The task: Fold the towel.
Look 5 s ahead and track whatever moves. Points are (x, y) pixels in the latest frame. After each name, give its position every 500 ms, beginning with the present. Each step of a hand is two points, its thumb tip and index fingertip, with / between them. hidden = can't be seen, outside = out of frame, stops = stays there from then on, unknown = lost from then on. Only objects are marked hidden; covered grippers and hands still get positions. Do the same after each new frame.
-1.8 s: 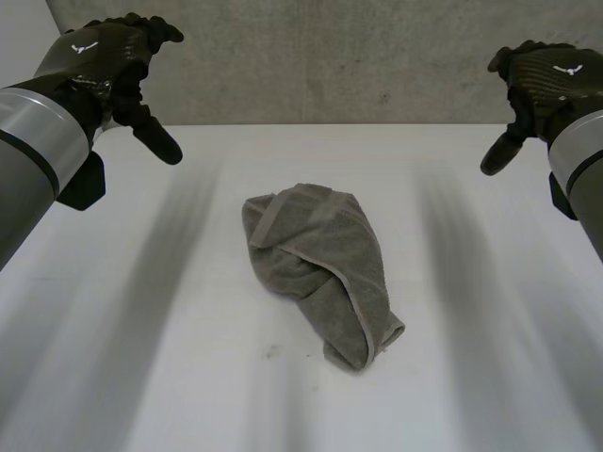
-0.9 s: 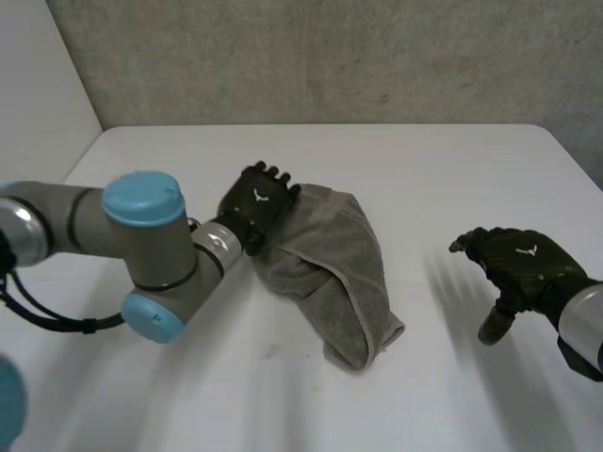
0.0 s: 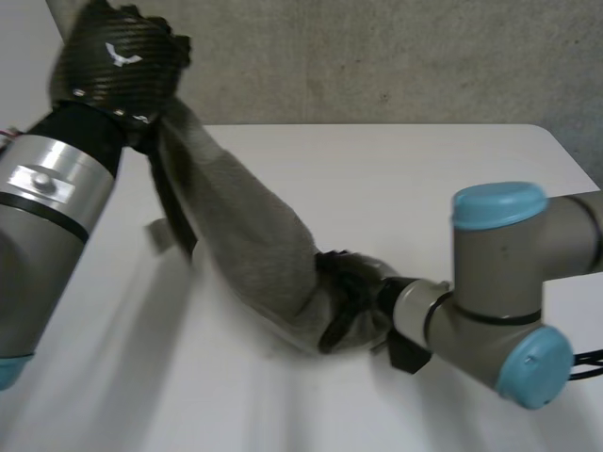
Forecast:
gray towel: (262, 247) (228, 241) (220, 240) (213, 239) (224, 234) (326, 261) (345, 135) (316, 153) (316, 242) (324, 247) (328, 246)
left robot hand: (162, 132)/(177, 102) (70, 34)/(80, 11) (81, 41)/(90, 17) (92, 48)/(101, 23) (98, 68)/(106, 43) (128, 192)/(140, 166) outside (153, 249)/(159, 230) (129, 269)/(139, 247) (137, 263)/(150, 213) (153, 247)/(172, 179)
right robot hand: (324, 348)/(317, 262) (409, 113)/(392, 95) (375, 261)/(347, 212) (340, 409)/(302, 330) (371, 294)/(352, 247) (484, 229)/(458, 199) outside (460, 284)/(433, 256) (489, 289)/(465, 260) (502, 267)/(483, 241) (492, 257)/(475, 230)

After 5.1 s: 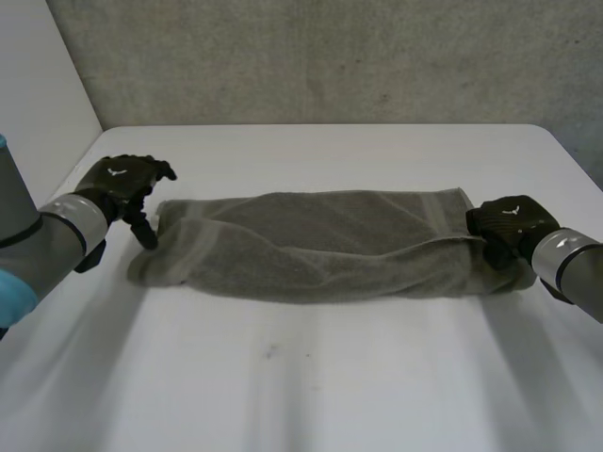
gray towel: (328, 246) (326, 247) (326, 247) (325, 248) (325, 249) (324, 250) (320, 249) (303, 248) (311, 261) (324, 265) (326, 263)
left robot hand: (153, 246)/(174, 178) (204, 240)/(228, 188) (220, 237)/(233, 219) (210, 242)/(225, 221) (201, 247)/(217, 223) (193, 251)/(210, 224) (174, 239)/(189, 221) (143, 250)/(162, 229) (113, 276)/(134, 251) (137, 258)/(155, 235) (163, 232)/(188, 187)
right robot hand: (490, 259)/(473, 232) (481, 270)/(463, 240) (479, 270)/(460, 240) (480, 267)/(462, 238) (482, 264)/(464, 235) (482, 263)/(464, 234) (487, 260)/(468, 232) (503, 263)/(478, 234) (535, 266)/(505, 239) (511, 249)/(481, 225) (496, 219)/(463, 175)

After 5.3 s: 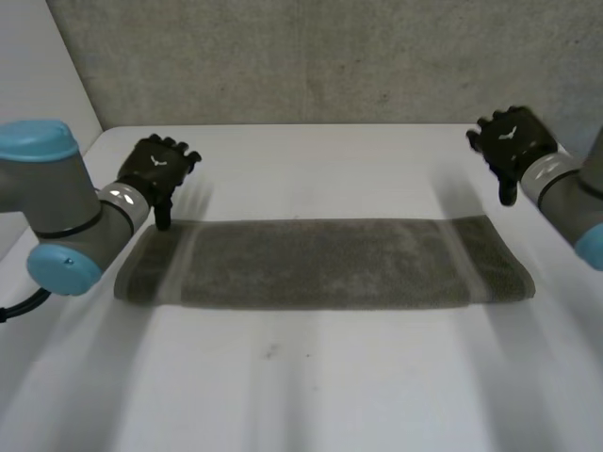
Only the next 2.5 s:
gray towel: (324, 264) (324, 264) (332, 264) (423, 275) (398, 278) (385, 277)
left robot hand: (164, 228)/(199, 158) (146, 227)/(154, 131) (145, 232)/(147, 131) (178, 168)/(188, 51) (199, 164)/(213, 48) (227, 200)/(247, 95)
right robot hand: (508, 202)/(470, 136) (518, 290)/(486, 219) (528, 292)/(506, 254) (582, 204)/(563, 170) (353, 276)/(335, 247) (435, 329)/(399, 259)

